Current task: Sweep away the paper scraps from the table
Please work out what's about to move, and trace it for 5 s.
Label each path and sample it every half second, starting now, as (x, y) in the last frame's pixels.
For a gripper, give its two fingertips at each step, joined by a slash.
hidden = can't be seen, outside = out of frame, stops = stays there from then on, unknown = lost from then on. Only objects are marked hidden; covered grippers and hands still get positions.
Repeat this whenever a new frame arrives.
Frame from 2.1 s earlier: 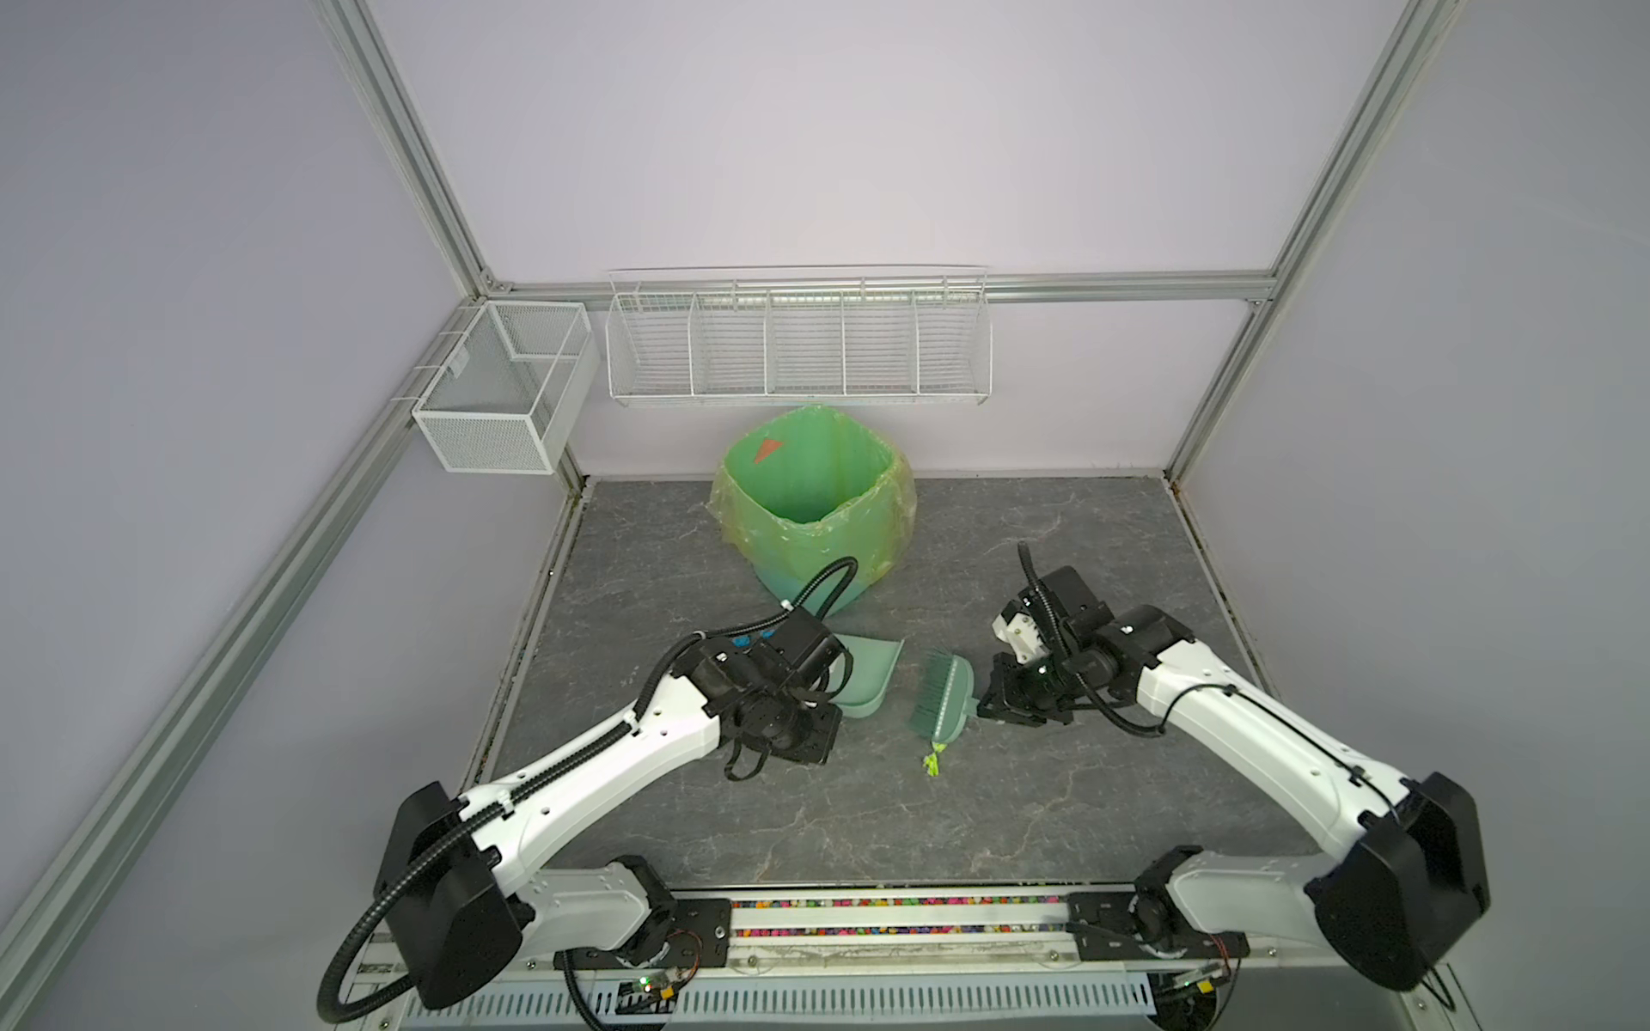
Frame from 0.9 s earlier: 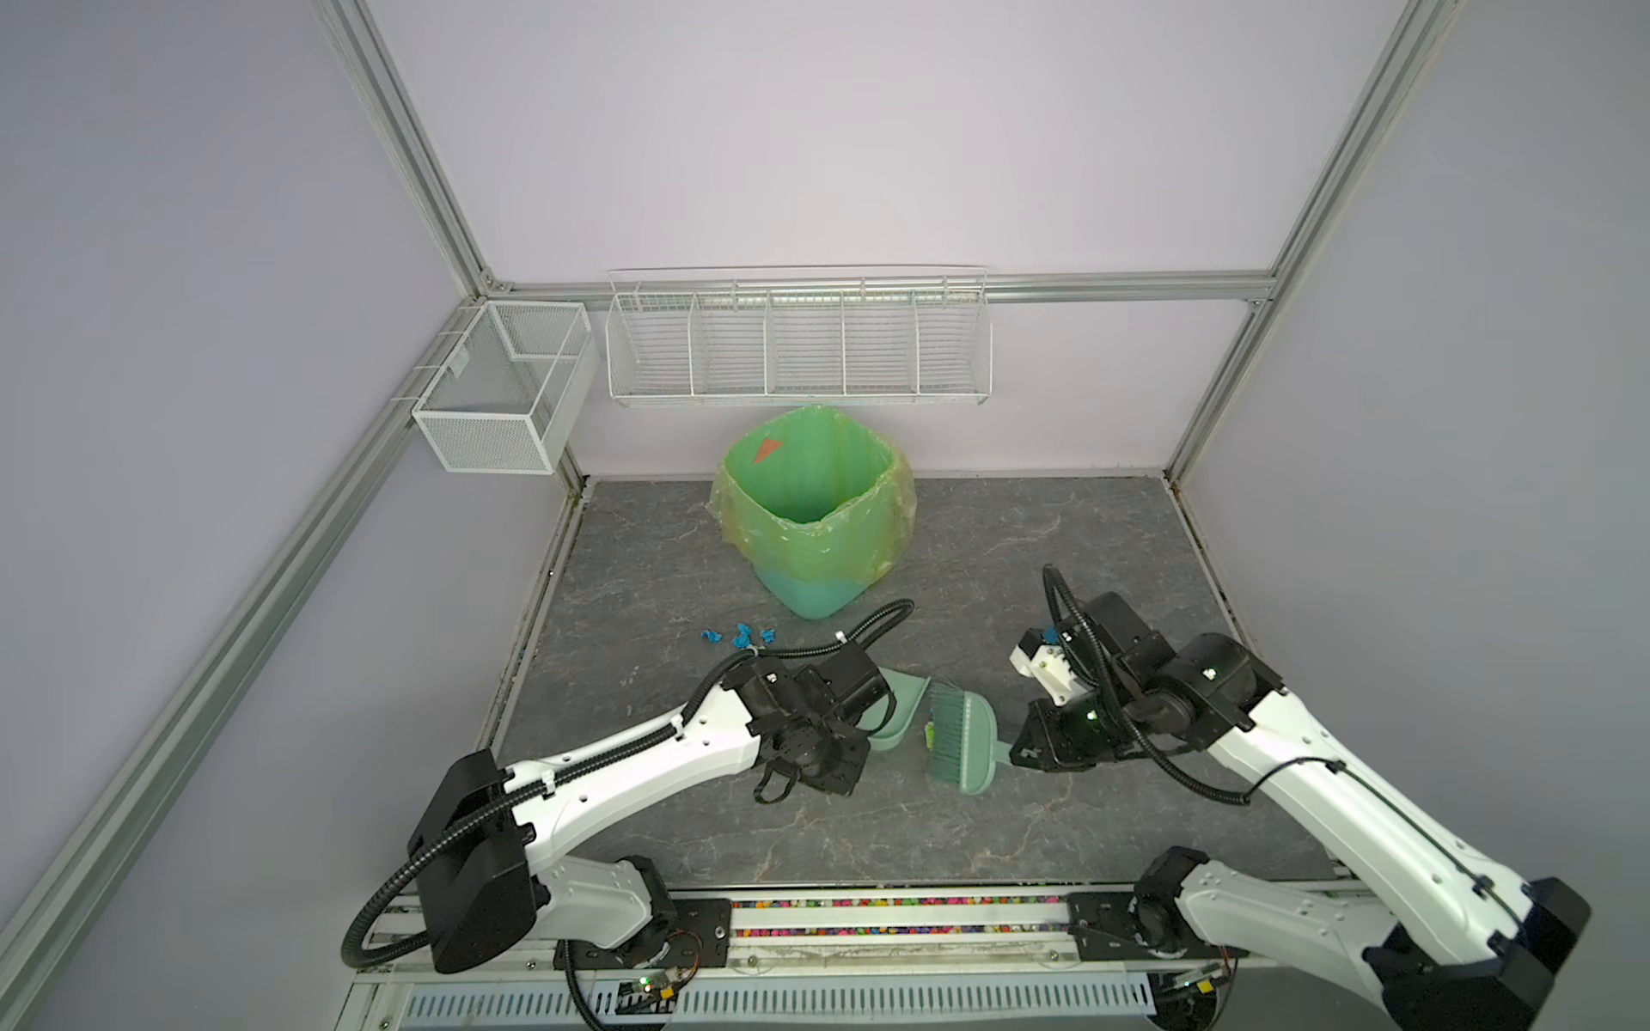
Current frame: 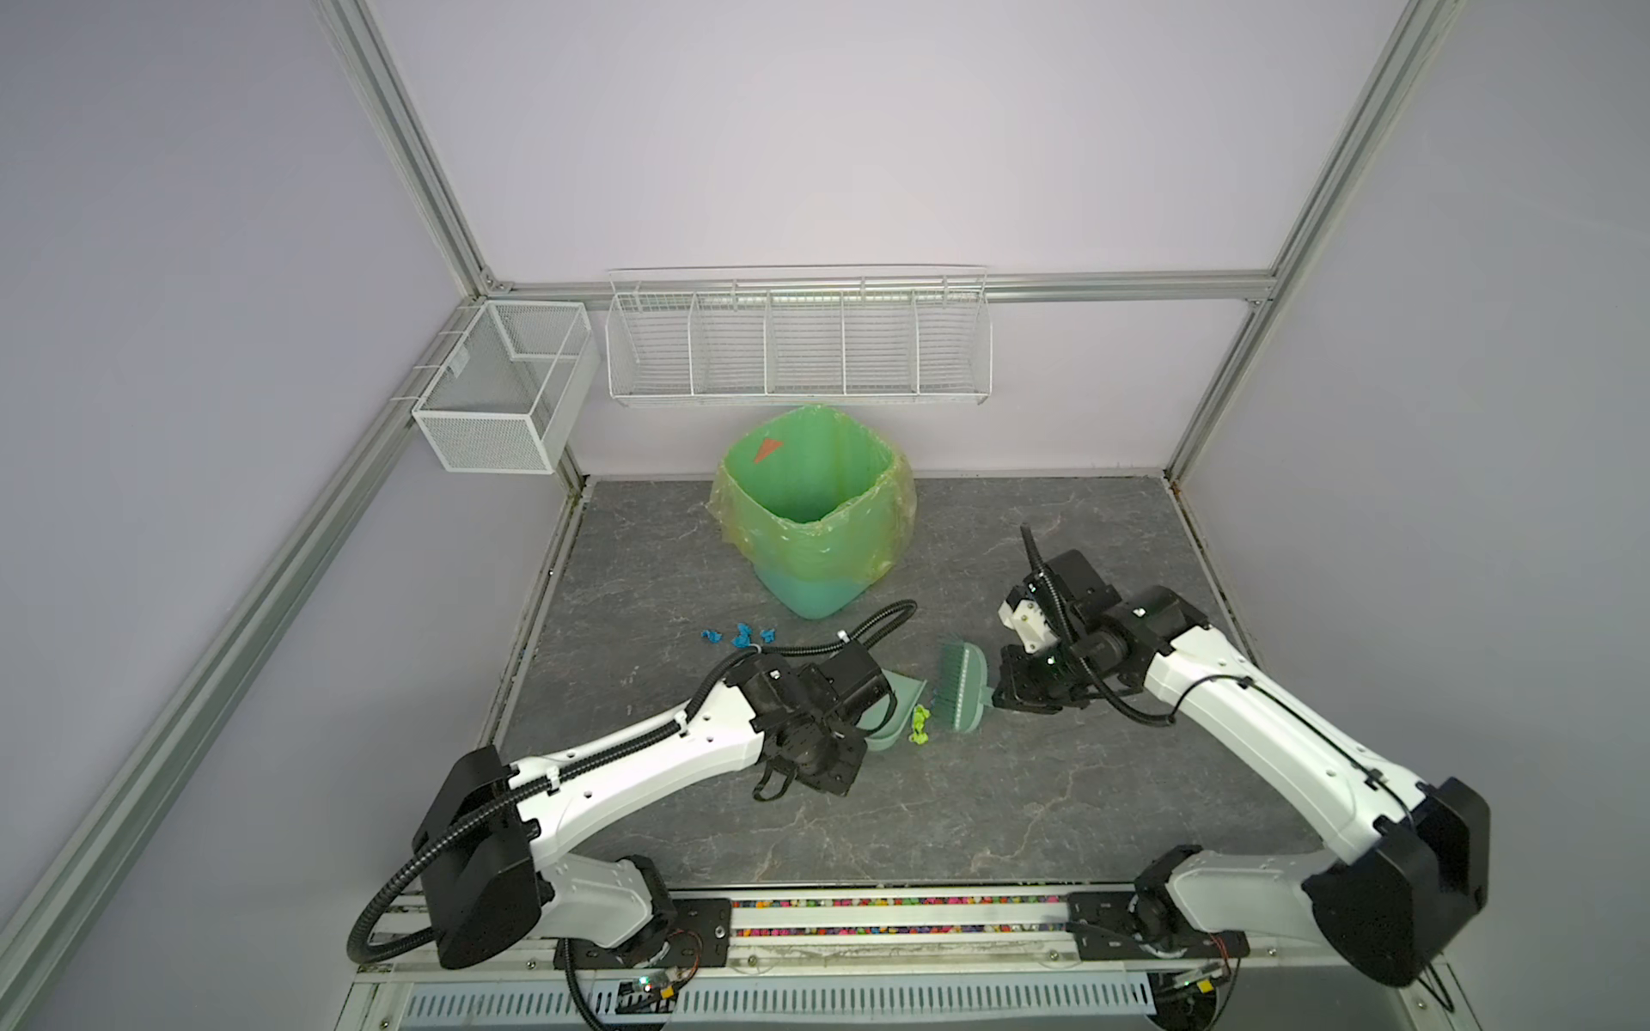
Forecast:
green dustpan: (882, 711) (885, 734) (899, 761) (909, 780) (909, 792) (900, 775) (901, 760) (905, 749) (906, 744) stops
green hand brush: (964, 686) (982, 624) (1000, 605) (997, 592) (990, 591) (974, 617) (955, 656) (938, 686) (937, 651) (935, 622) (929, 626)
robot's left gripper: (831, 774)/(832, 774) (830, 793)/(831, 794) (843, 830)/(844, 831) (854, 855)/(855, 855) (852, 868)/(853, 868) (850, 847)/(851, 847) (854, 838)/(855, 838) (868, 813)/(869, 814) (867, 808)/(868, 808) (863, 801)/(864, 801) (856, 792)/(857, 793)
robot's right gripper: (995, 697)/(998, 698) (1014, 635)/(1018, 634) (1025, 606)/(1030, 605) (1023, 603)/(1027, 601) (1010, 598)/(1014, 597) (994, 617)/(998, 615) (975, 656)/(979, 654) (967, 700)/(970, 698) (979, 681)/(983, 679) (959, 632)/(963, 631) (929, 655)/(932, 654)

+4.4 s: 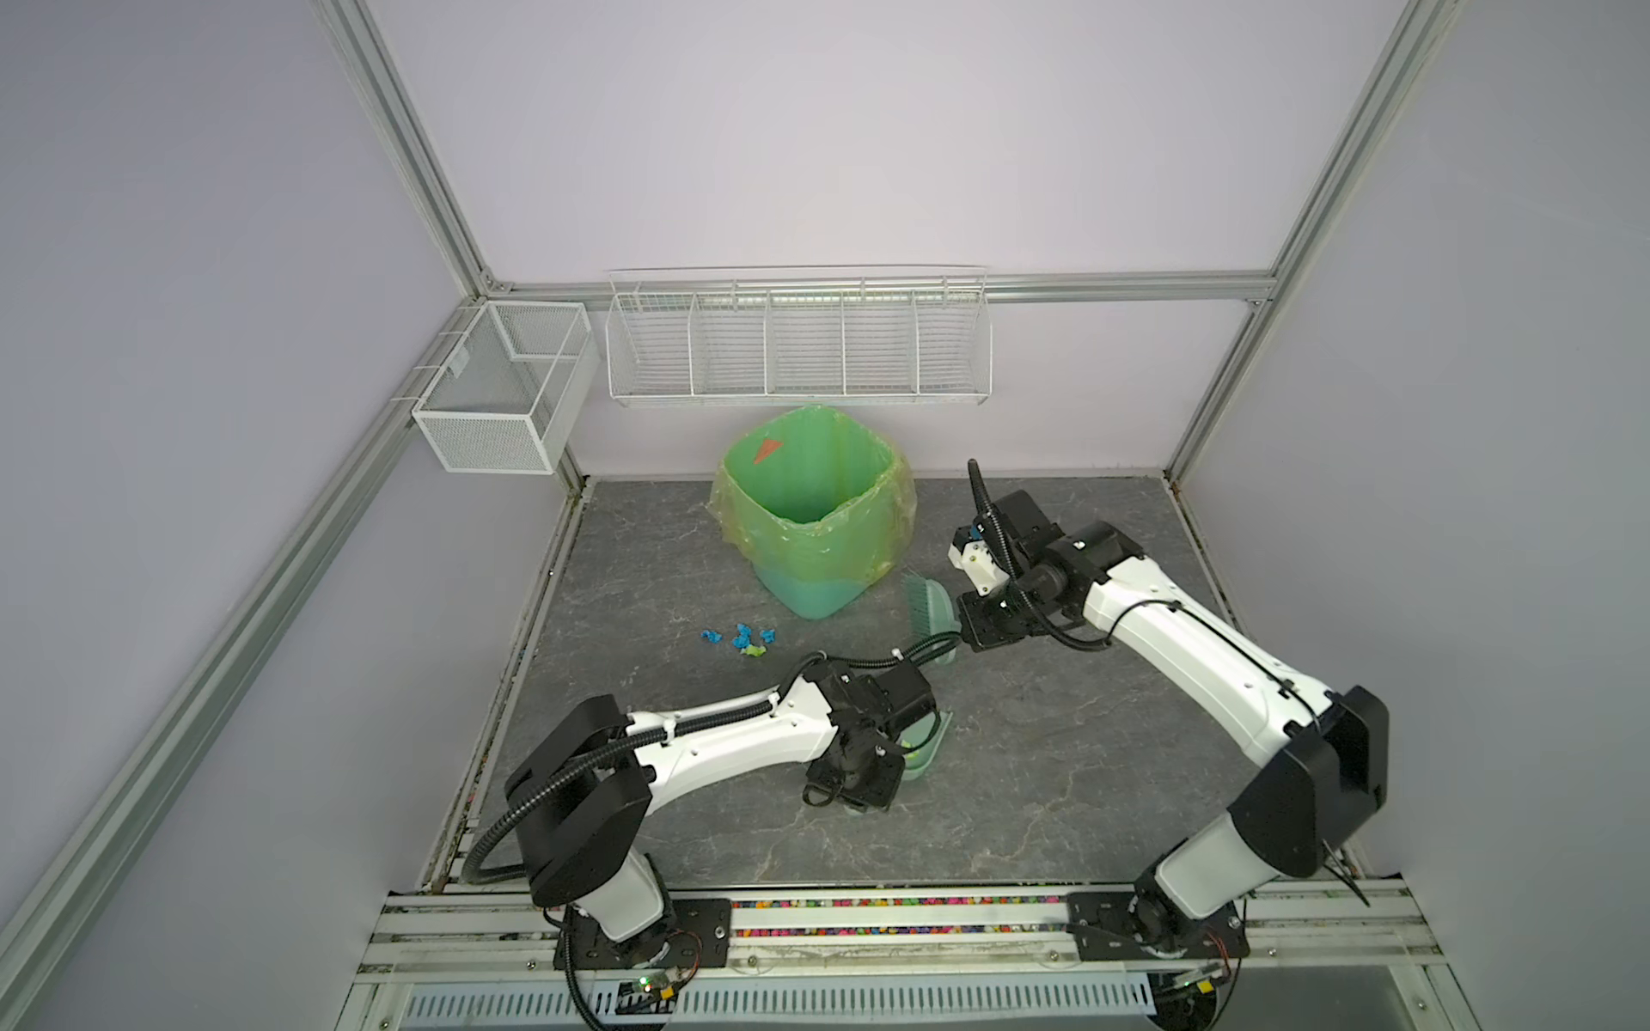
green dustpan: (907, 740) (903, 733) (899, 727) (897, 723) (899, 719) (900, 713) (900, 702) (914, 673) (938, 632) (957, 590) (968, 554)
green hand brush: (936, 621) (929, 625) (923, 630) (930, 648) (931, 671) (956, 659) (1004, 633) (1030, 625) stops
blue paper scrap: hidden hidden (907, 706) (907, 705) (906, 705) (905, 705) (905, 697) (915, 673) (933, 635) (948, 598) (958, 569)
robot's left gripper: (864, 802)/(865, 803) (857, 794)/(858, 794) (852, 789)/(853, 789) (851, 788)/(852, 788) (856, 777)/(857, 777) (860, 771)/(861, 771) (858, 759)/(859, 760) (864, 737)/(865, 737) (892, 690)/(893, 690) (912, 661)/(913, 661) (917, 622)/(918, 623)
robot's right gripper: (965, 633)/(968, 632) (930, 646)/(933, 645) (939, 669)/(943, 668) (967, 647)/(970, 646) (957, 690)/(962, 690) (978, 675)/(982, 674) (1033, 654)/(1038, 654) (1051, 653)/(1056, 653) stops

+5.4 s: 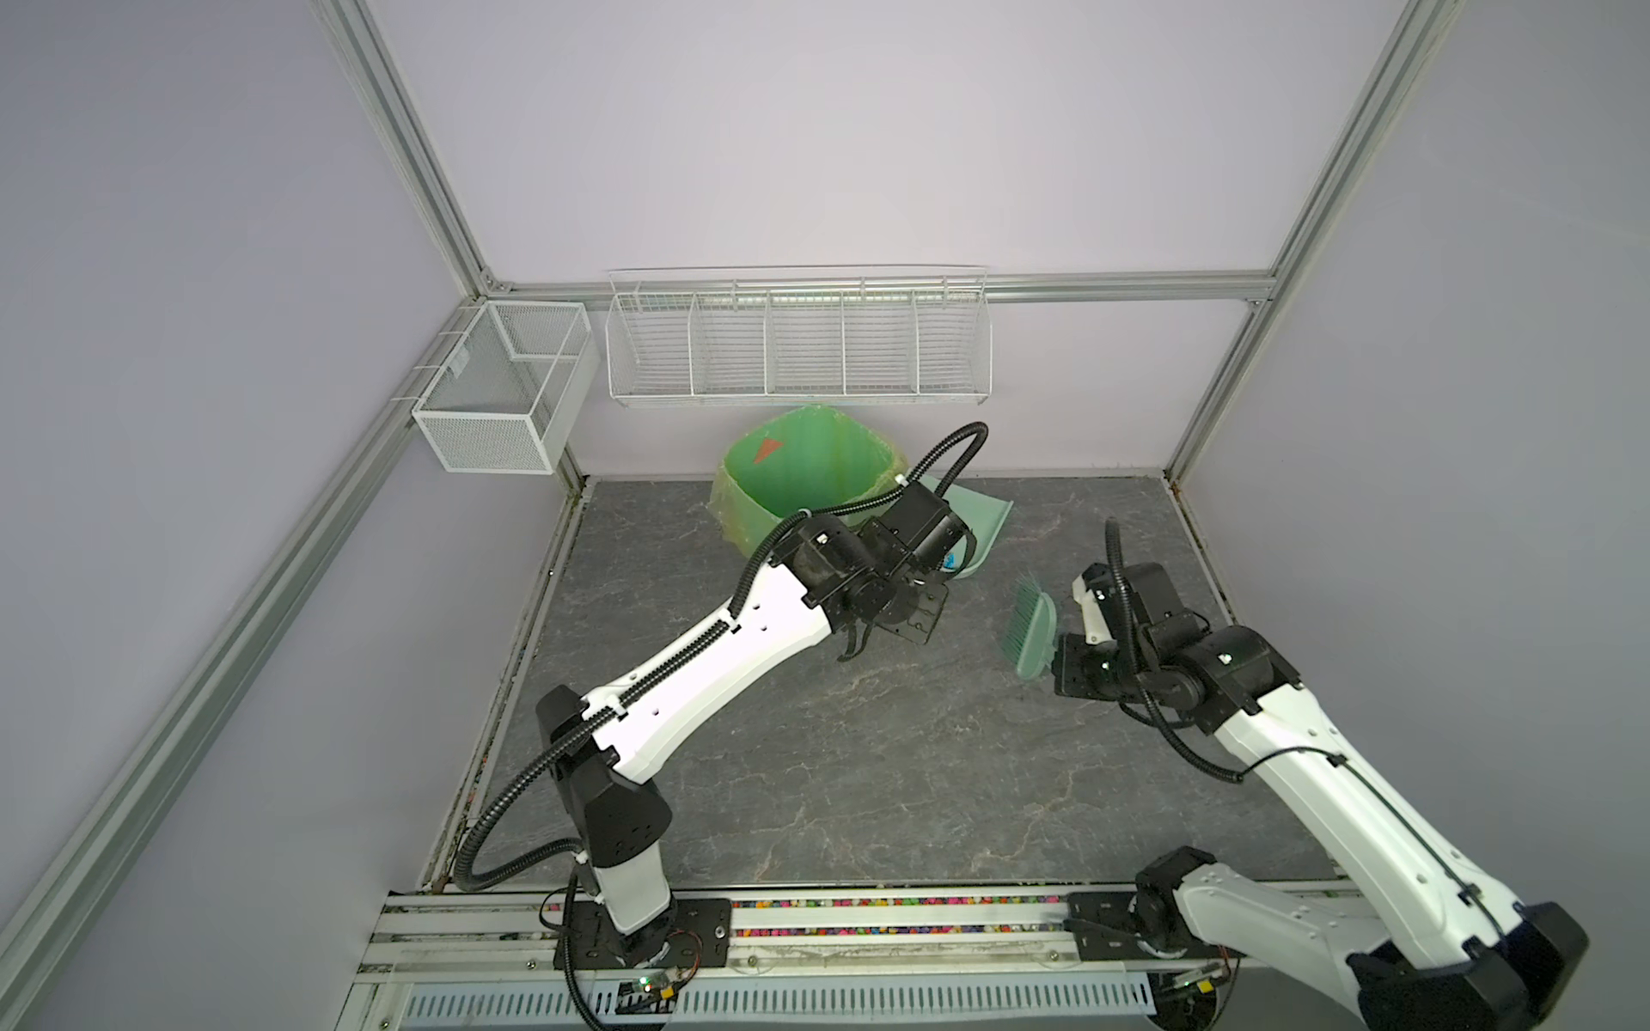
green dustpan: (964, 534) (923, 497) (871, 474) (841, 464) (826, 454) (832, 436) (828, 413) (821, 408) (817, 410) (809, 448) (792, 459)
blue paper scrap: (954, 554) (910, 523) (871, 497) (846, 487) hidden hidden hidden hidden hidden hidden hidden
robot's left gripper: (910, 606)/(911, 606) (880, 576)/(881, 576) (845, 553)/(846, 553) (831, 542)/(832, 542) (829, 529)/(830, 529) (832, 505)/(833, 505) (826, 472)/(826, 471) (823, 467)/(823, 466) (820, 478)/(820, 477) (812, 514)/(812, 514) (795, 530)/(795, 530)

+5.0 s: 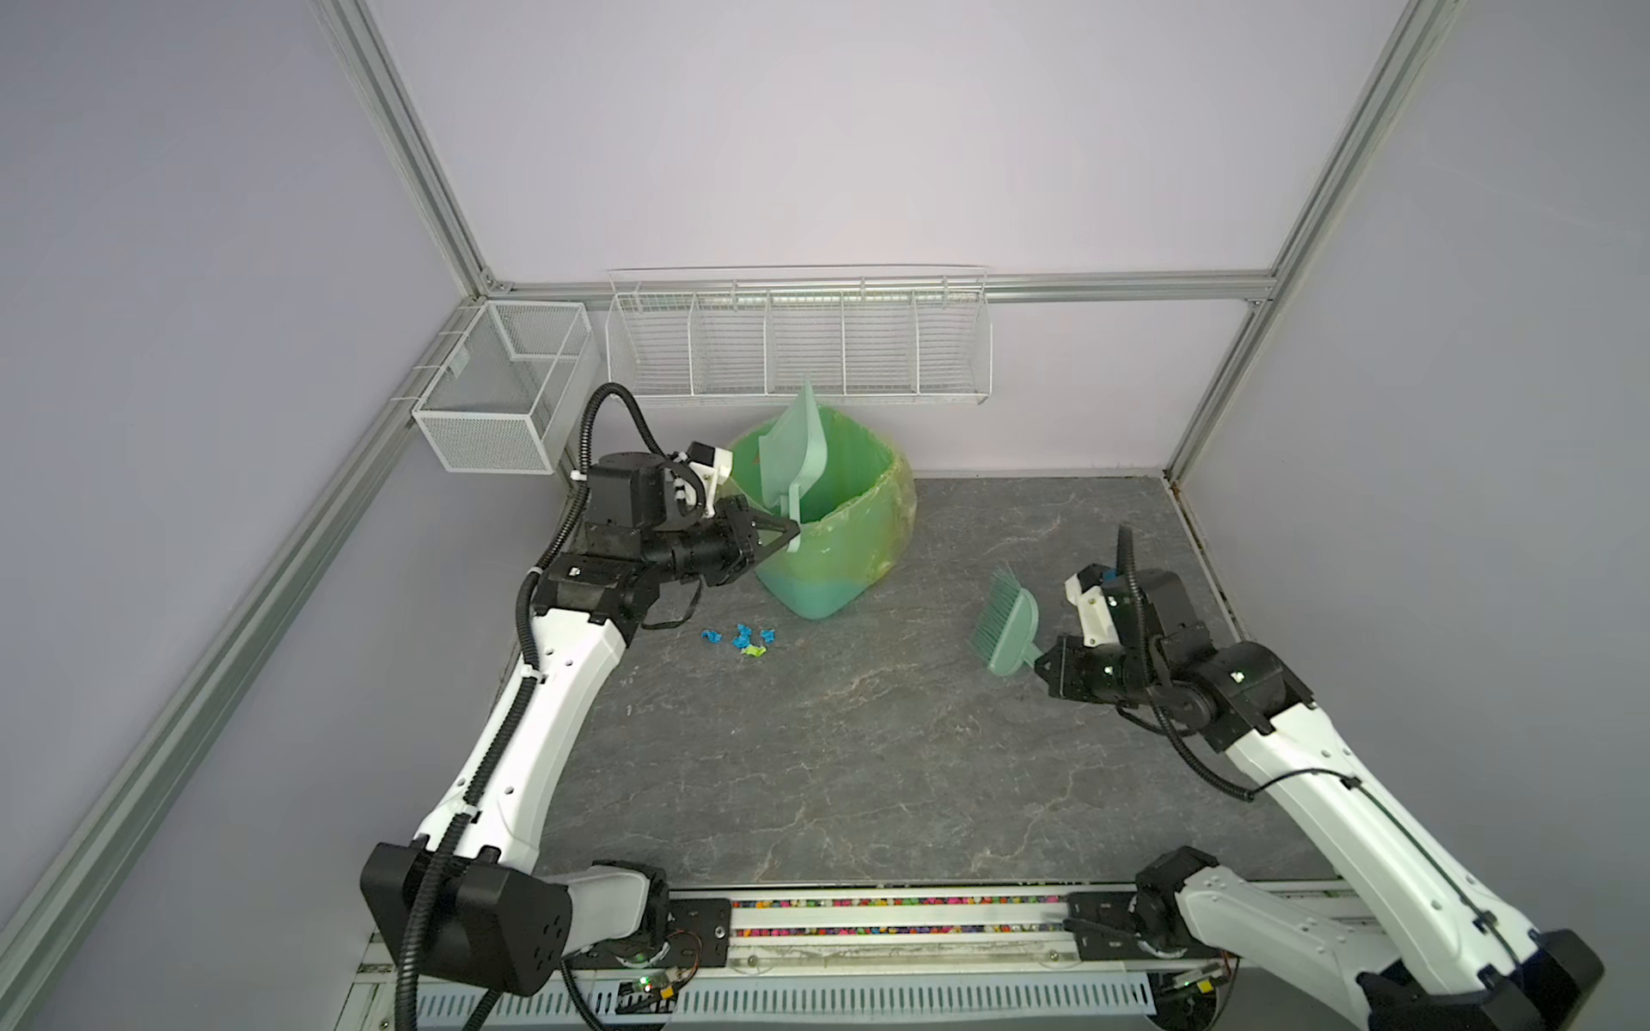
green dustpan: (792, 459) (777, 478) (761, 499) (747, 526) (732, 554) (717, 562) (704, 567) (707, 581) (718, 593) (745, 616) (812, 642)
green hand brush: (1008, 629) (982, 627) (931, 640) (873, 663) (804, 678) (750, 668) (719, 650) (729, 635) (748, 644) (789, 657) (880, 659)
robot's left gripper: (795, 530)/(795, 530) (779, 559)/(779, 558) (765, 580)/(766, 580) (748, 611)/(749, 611) (734, 639)/(735, 638) (716, 645)/(717, 645) (704, 651)/(705, 651) (705, 667)/(706, 667) (712, 675)/(713, 675) (737, 704)/(738, 704) (788, 729)/(789, 729)
robot's right gripper: (1037, 662)/(1041, 663) (1019, 663)/(1023, 663) (971, 679)/(975, 679) (914, 701)/(918, 700) (842, 705)/(846, 705) (786, 688)/(789, 688) (741, 663)/(744, 664) (755, 642)/(758, 644) (773, 653)/(776, 655) (819, 669)/(821, 671) (911, 676)/(913, 678)

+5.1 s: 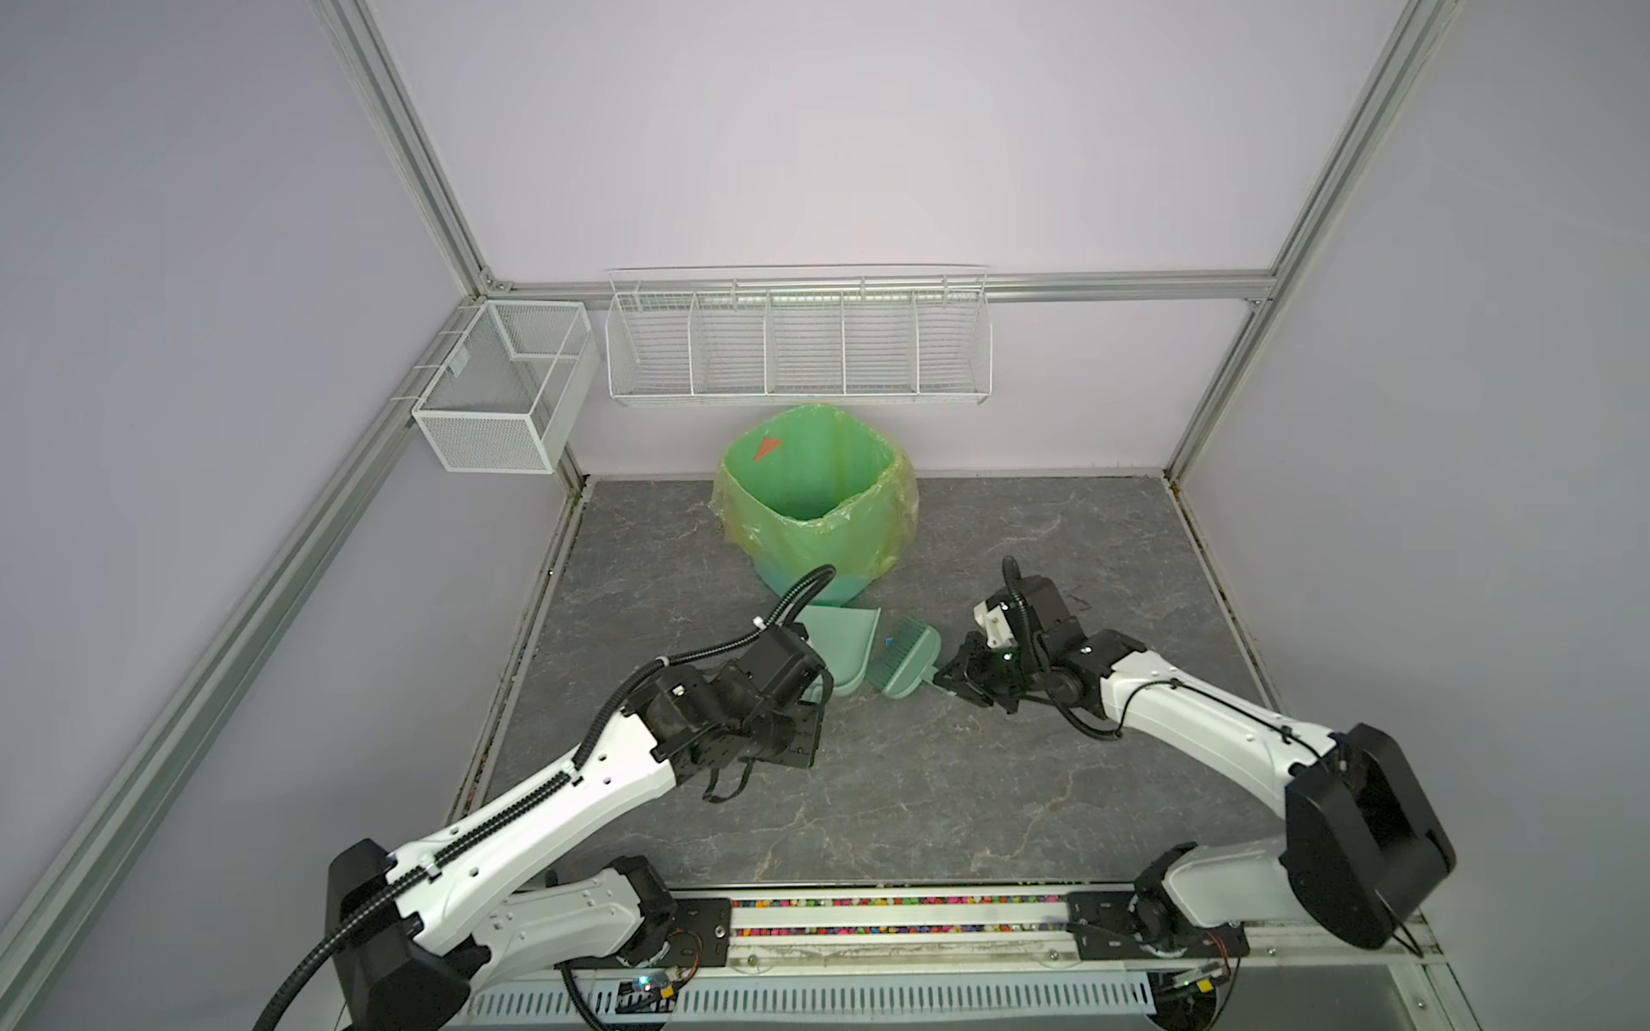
green dustpan: (830, 650) (848, 652) (858, 660) (871, 684) (878, 702) (878, 712) (881, 727) (879, 729) (883, 725) (888, 720) (892, 714)
green hand brush: (905, 660) (931, 660) (946, 631) (975, 619) (998, 620) (1001, 611) (990, 608) (989, 598) (974, 607) (961, 621) (943, 637)
robot's left gripper: (803, 733)/(804, 733) (817, 731)/(818, 732) (825, 739)/(826, 739) (836, 762)/(838, 763) (843, 779)/(844, 779) (841, 786)/(843, 787) (834, 810)/(835, 810) (838, 808)/(839, 809) (842, 810)/(843, 811) (848, 804)/(849, 805) (854, 800)/(856, 801)
robot's right gripper: (936, 676)/(939, 678) (962, 675)/(965, 677) (980, 651)/(983, 653) (1006, 633)/(1010, 634) (1029, 640)/(1033, 640) (1028, 622)/(1032, 622) (1010, 614)/(1014, 612) (1002, 602)/(1006, 601) (987, 606)/(991, 604) (971, 616)/(975, 613) (952, 627)/(956, 624)

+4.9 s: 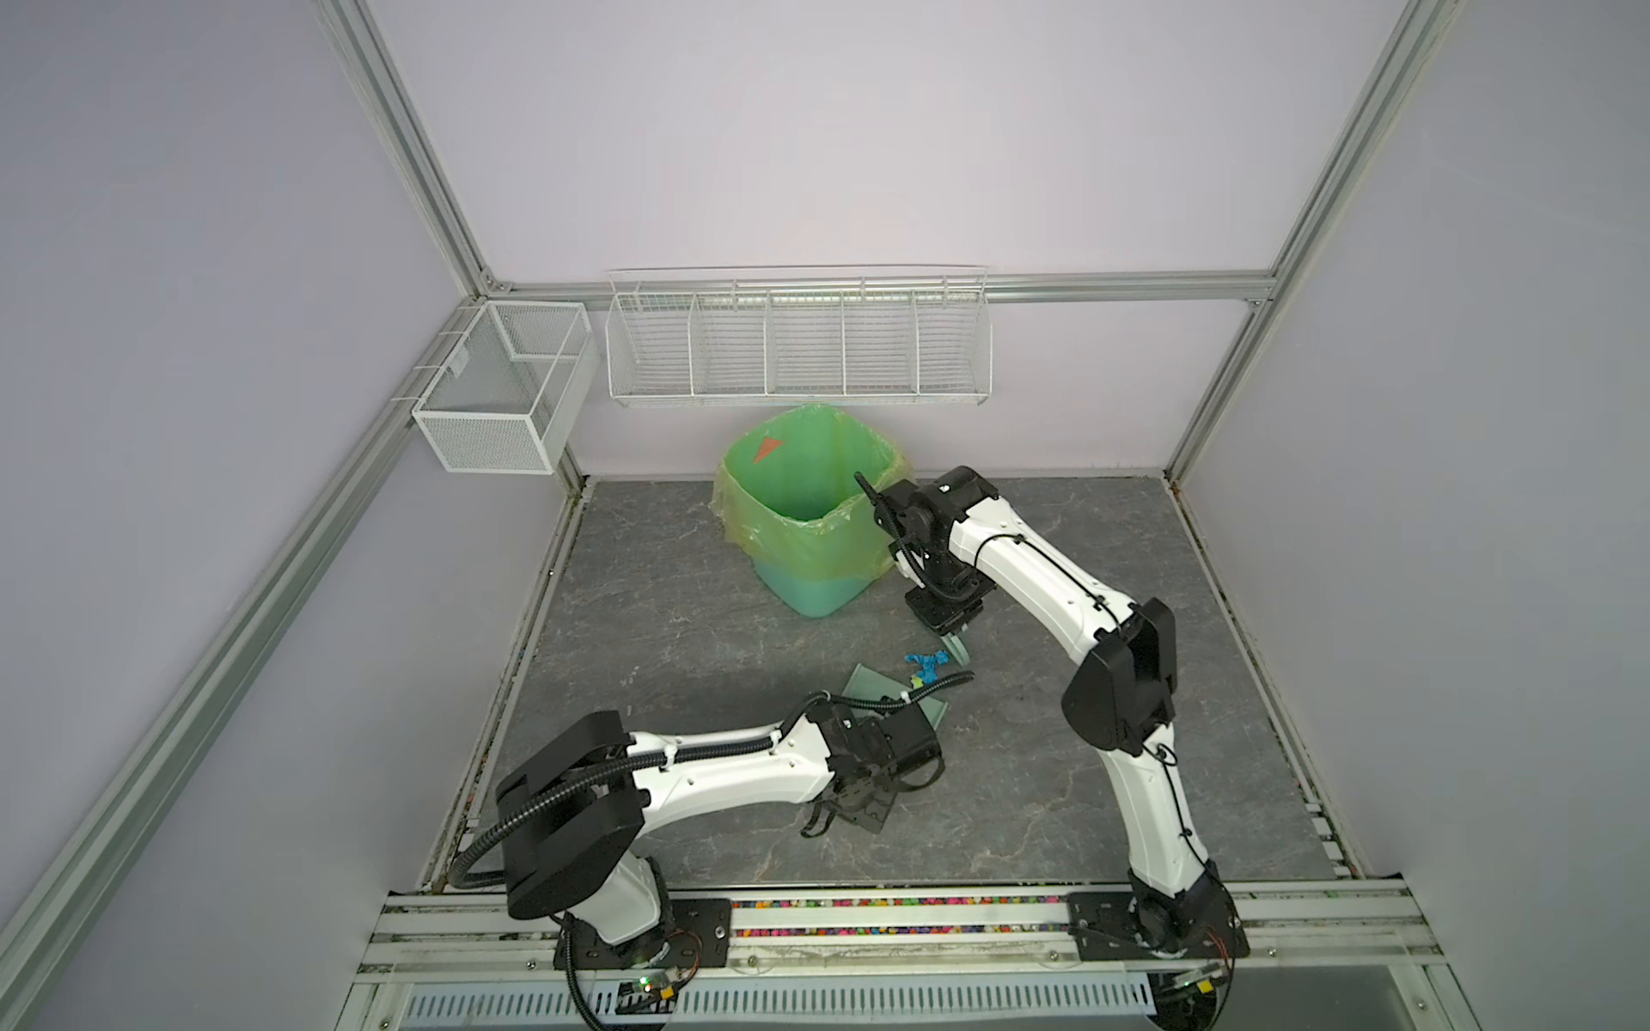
green hand brush: (946, 634) (936, 644) (933, 644) (931, 640) (927, 635) (915, 655) (907, 648) (903, 627) (891, 638) (894, 640) (952, 605)
blue paper scrap: (915, 660) (909, 658) (905, 657) (901, 659) (900, 660) hidden hidden (866, 683) hidden hidden hidden
robot's right gripper: (954, 626)/(957, 623) (942, 641)/(946, 638) (947, 646)/(950, 644) (941, 634)/(945, 631) (940, 628)/(943, 626) (942, 647)/(945, 644) (935, 671)/(938, 669) (947, 633)/(951, 632) (922, 642)/(925, 641) (922, 670)/(926, 669) (988, 645)/(992, 645)

